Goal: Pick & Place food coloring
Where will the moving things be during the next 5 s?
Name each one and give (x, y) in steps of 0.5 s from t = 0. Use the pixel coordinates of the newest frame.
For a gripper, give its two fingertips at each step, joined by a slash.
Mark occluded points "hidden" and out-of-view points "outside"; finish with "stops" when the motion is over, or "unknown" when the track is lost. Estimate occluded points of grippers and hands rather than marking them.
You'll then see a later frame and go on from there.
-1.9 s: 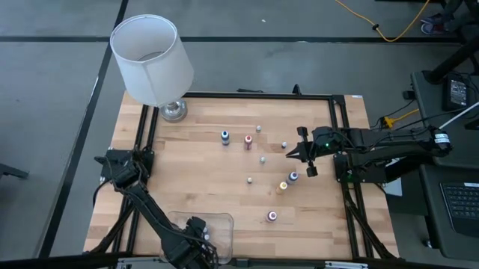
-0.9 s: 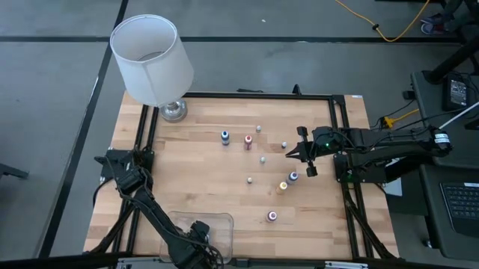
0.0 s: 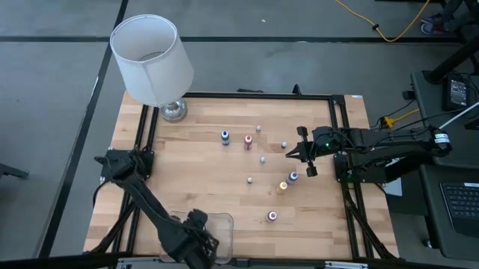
small dark food coloring bottle with white cap: (249, 181) (249, 181) (249, 181) (249, 181) hidden hidden hidden hidden (271, 191) stops
robot's left gripper: (195, 231)/(202, 235) (220, 198)/(225, 204) (245, 170)/(245, 177) (248, 167)/(246, 174) (253, 174)/(253, 180) (252, 177)/(251, 184) (252, 178)/(251, 184) (250, 180)/(250, 181) (250, 181)/(250, 182) (248, 167)/(248, 168) (270, 169)/(270, 172)

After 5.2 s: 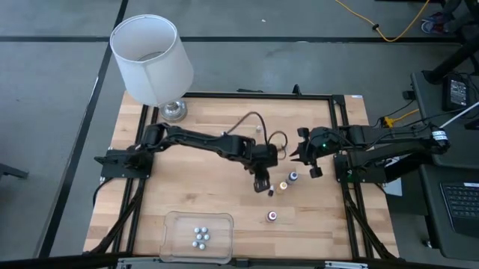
robot's left gripper: (268, 175)/(269, 181) (268, 184)/(273, 193) (267, 184)/(273, 193) (271, 186)/(277, 195) (266, 187)/(271, 196) (266, 185)/(269, 192) (267, 184)/(270, 192) (268, 183)/(270, 189) (264, 184)/(265, 187) (249, 166)/(251, 169) (243, 150)/(245, 153)
robot's right gripper: (291, 161)/(290, 157) (292, 162)/(291, 158) (292, 163)/(291, 160) (292, 163)/(291, 160) (292, 163)/(291, 160) (292, 163)/(291, 160) (292, 163)/(291, 160) (292, 163)/(291, 160) (292, 163)/(291, 160) (281, 157)/(280, 153) (268, 152)/(265, 138)

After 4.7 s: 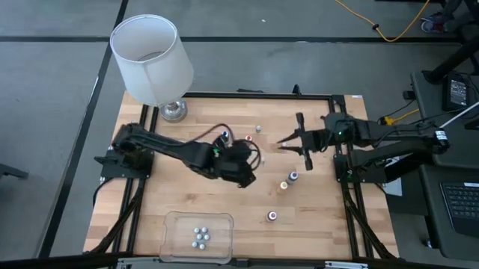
small dark food coloring bottle with white cap: hidden hidden (249, 154) (251, 155) (252, 156) (253, 159) (255, 170) hidden hidden hidden hidden
robot's left gripper: (246, 155)/(247, 158) (243, 152)/(245, 155) (243, 156)/(245, 159) (248, 154)/(250, 157) (249, 155)/(250, 158) (248, 160)/(251, 166) (219, 168)/(224, 177) (207, 173)/(212, 179) (190, 166)/(193, 171) stops
robot's right gripper: (277, 148)/(276, 143) (261, 156)/(258, 139) (253, 157)/(250, 142) (254, 162)/(250, 149) (254, 161)/(252, 154) (255, 162)/(253, 158) (258, 171)/(256, 167) (244, 189)/(241, 185) (220, 221)/(217, 218) (222, 217)/(220, 214) (218, 220)/(216, 216)

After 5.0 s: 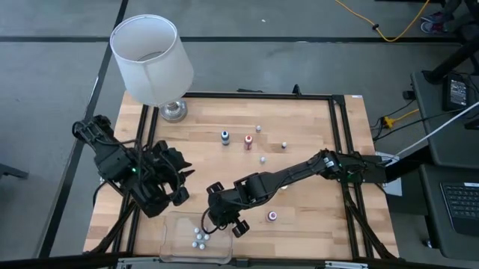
robot's left gripper: (192, 166)/(195, 171) (198, 185)/(200, 190) (198, 200)/(204, 212) (205, 202)/(213, 214) (206, 200)/(214, 211) (209, 202)/(213, 207) (211, 204)/(213, 207) (212, 207)/(213, 209) (214, 203)/(215, 205) (214, 200)/(216, 202) (217, 198)/(218, 200)
robot's right gripper: (218, 220)/(216, 216) (218, 216)/(215, 212) (215, 208)/(212, 204) (215, 208)/(213, 204) (214, 208)/(212, 204) (214, 208)/(211, 204) (214, 208)/(212, 204) (214, 209)/(211, 205) (216, 212)/(209, 203) (222, 191)/(216, 177) (239, 183)/(236, 174)

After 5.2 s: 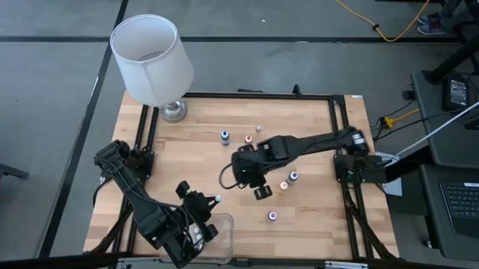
small dark food coloring bottle with white cap: (218, 200) (220, 194) (223, 188) (224, 186) (226, 185) (228, 186) (229, 186) (230, 187) (232, 190) (233, 190) hidden
robot's left gripper: (217, 198)/(219, 200) (220, 193)/(221, 195) (221, 187)/(223, 189) (222, 186)/(224, 188) (226, 182)/(228, 184) (228, 183)/(230, 185) (222, 189)/(225, 195) (219, 186)/(223, 198) (230, 182)/(234, 192) (233, 184)/(236, 194) (234, 187)/(237, 195)
robot's right gripper: (247, 184)/(245, 177) (240, 176)/(239, 175) (235, 185)/(233, 177) (227, 188)/(223, 175) (226, 189)/(222, 177) (226, 188)/(224, 182) (226, 189)/(224, 184) (230, 192)/(229, 187) stops

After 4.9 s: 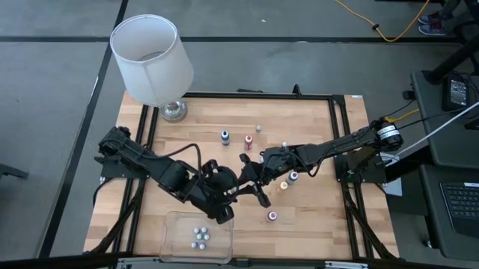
robot's left gripper: (234, 187)/(237, 195) (236, 188)/(237, 193) (236, 189)/(237, 192) (236, 189)/(237, 193) (235, 188)/(236, 192) (222, 201)/(223, 205) (210, 216)/(211, 219) (211, 223)/(213, 226) (196, 232)/(199, 234) (186, 229)/(188, 231) (187, 225)/(189, 228)
robot's right gripper: (232, 194)/(230, 190) (232, 195)/(230, 190) (233, 195)/(231, 191) (234, 198)/(230, 190) (238, 202)/(231, 190) (246, 201)/(239, 189) (244, 194)/(238, 182) (255, 195)/(248, 186) (257, 187)/(251, 180) (255, 184)/(249, 177) (254, 184)/(249, 176)

